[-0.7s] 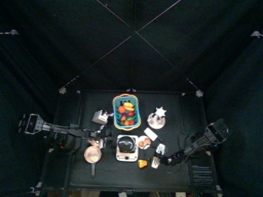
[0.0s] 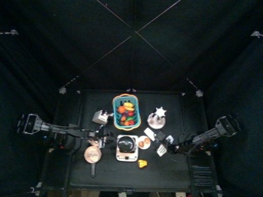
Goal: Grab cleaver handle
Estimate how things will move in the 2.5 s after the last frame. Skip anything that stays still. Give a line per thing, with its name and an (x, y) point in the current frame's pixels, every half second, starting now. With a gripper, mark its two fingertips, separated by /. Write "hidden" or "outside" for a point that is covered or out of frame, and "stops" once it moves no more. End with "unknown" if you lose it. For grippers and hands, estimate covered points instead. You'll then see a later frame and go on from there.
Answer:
robot's right gripper: (153, 147)/(158, 140) (154, 143)/(160, 136) (153, 139)/(157, 133) (156, 139)/(162, 133) (158, 142)/(163, 136) (158, 144)/(162, 139)

